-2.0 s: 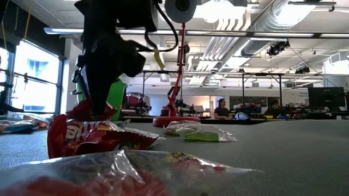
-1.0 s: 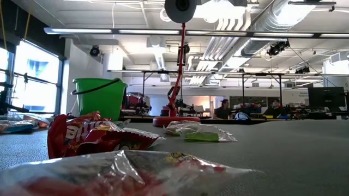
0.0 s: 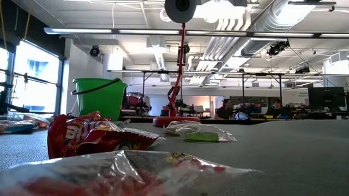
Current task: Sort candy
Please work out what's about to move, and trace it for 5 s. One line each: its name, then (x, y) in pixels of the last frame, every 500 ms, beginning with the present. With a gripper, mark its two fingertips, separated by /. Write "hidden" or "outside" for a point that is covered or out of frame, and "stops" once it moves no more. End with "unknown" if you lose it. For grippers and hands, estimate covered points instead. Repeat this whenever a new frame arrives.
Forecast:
small red-orange candy packet: (85, 120) (85, 120) (85, 120) (86, 122) (86, 124) (86, 124) (86, 124) (87, 123) (84, 120) (111, 55) hidden
left gripper: outside outside (65, 60)/(13, 49) (72, 91)/(39, 83) (79, 122)/(65, 118) (76, 129)/(69, 126) (71, 130)/(65, 127) (71, 130)/(63, 127) (73, 124)/(67, 121) (96, 56)/(65, 64) outside

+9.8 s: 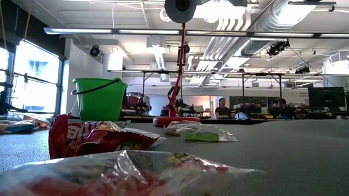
red Skittles bag: (99, 138) (99, 138) (99, 138) (99, 138) (99, 138) (101, 139) (103, 137) (109, 65) (48, 16) hidden hidden
left gripper: outside outside outside outside (111, 44)/(124, 26) (78, 148)/(105, 139) (90, 149)/(102, 142) (105, 59)/(116, 61) (41, 7)/(49, 7) outside outside

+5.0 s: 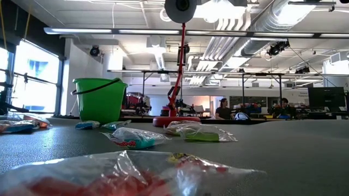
right gripper: outside outside outside outside outside outside (336, 51)/(348, 61) (295, 54)/(305, 65) (229, 44)/(238, 56) (170, 53)/(182, 64) (124, 76)/(139, 85)

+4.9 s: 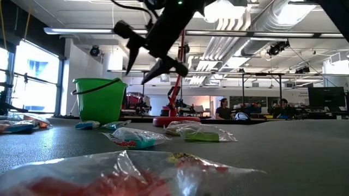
left gripper: outside outside outside outside outside outside outside outside (85, 19)/(88, 13) (93, 20)/(97, 15) (96, 23)/(100, 17)
right gripper: (126, 75)/(141, 84) (116, 82)/(130, 88) (103, 84)/(117, 94) (86, 93)/(99, 105) (88, 101)/(103, 113) (82, 104)/(97, 116) (115, 90)/(129, 99) (147, 76)/(161, 82) (170, 70)/(183, 73) (176, 75)/(191, 75) (167, 74)/(182, 73)

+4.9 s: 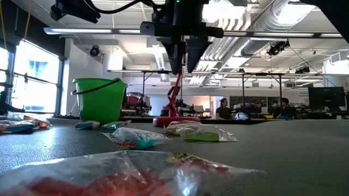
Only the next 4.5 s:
left gripper: (97, 23)/(100, 17) (93, 22)/(97, 16) (92, 21)/(96, 15) (93, 19)/(96, 12) (95, 17)/(98, 10) (102, 15)/(105, 9) (109, 15)/(111, 8) (112, 13)/(114, 6) stops
right gripper: (175, 75)/(190, 73) (133, 73)/(150, 74) (107, 73)/(124, 77) (104, 77)/(119, 82) (110, 80)/(124, 87) (155, 84)/(167, 92) (176, 93)/(183, 102) (187, 101)/(190, 108) (187, 114)/(192, 119) (185, 123)/(189, 127)

